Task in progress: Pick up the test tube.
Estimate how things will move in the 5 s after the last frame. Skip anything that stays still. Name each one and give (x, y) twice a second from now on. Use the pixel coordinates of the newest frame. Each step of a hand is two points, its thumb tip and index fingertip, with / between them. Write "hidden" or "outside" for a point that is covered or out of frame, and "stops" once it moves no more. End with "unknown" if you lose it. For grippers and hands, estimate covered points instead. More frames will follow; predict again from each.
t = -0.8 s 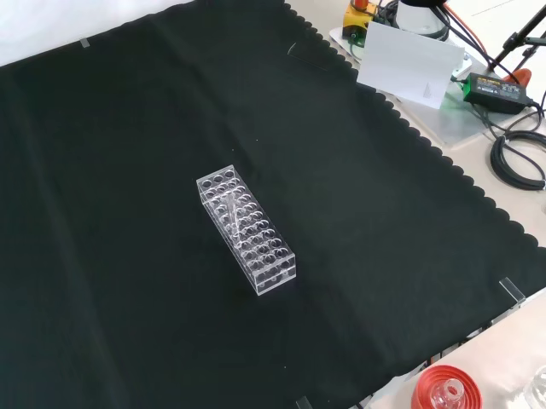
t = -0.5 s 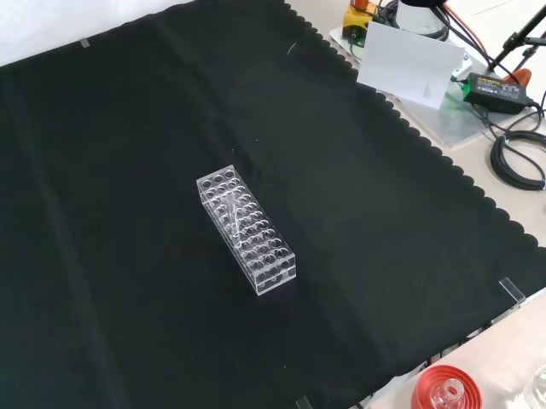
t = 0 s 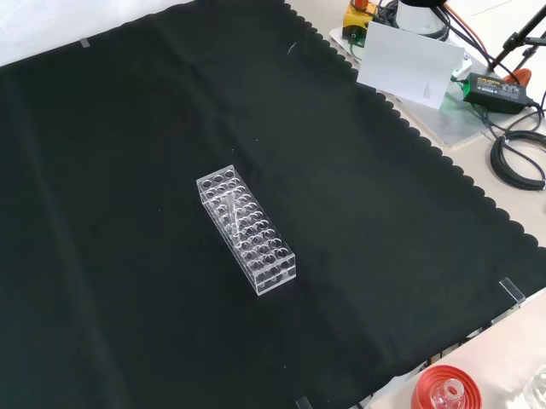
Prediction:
white five-fingered robot hand: outside outside outside (248, 56)/(178, 64) (249, 78)/(182, 90) (251, 113)/(188, 135) (256, 147)/(196, 175) (253, 170)/(197, 201) (257, 181)/(204, 213) (252, 187)/(204, 215) (248, 192)/(204, 218)

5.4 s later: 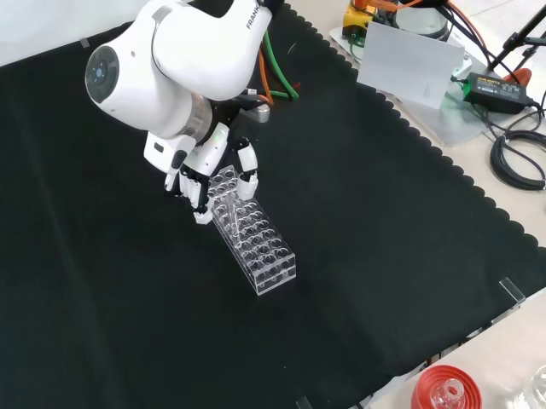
clear glass test tube: (234, 221) (234, 221) (234, 221) (234, 220) (233, 219) (233, 217) (231, 213) (227, 202) (223, 190) (219, 179) (216, 167)
white five-fingered robot hand: (244, 196)/(205, 220) (241, 200)/(212, 218) (240, 201)/(223, 213) (236, 199)/(224, 210) (232, 197)/(223, 209) (233, 196)/(224, 208) (232, 192)/(223, 203) (229, 180)/(219, 190) (226, 167)/(216, 176) (223, 154)/(213, 162) (221, 141)/(211, 148)

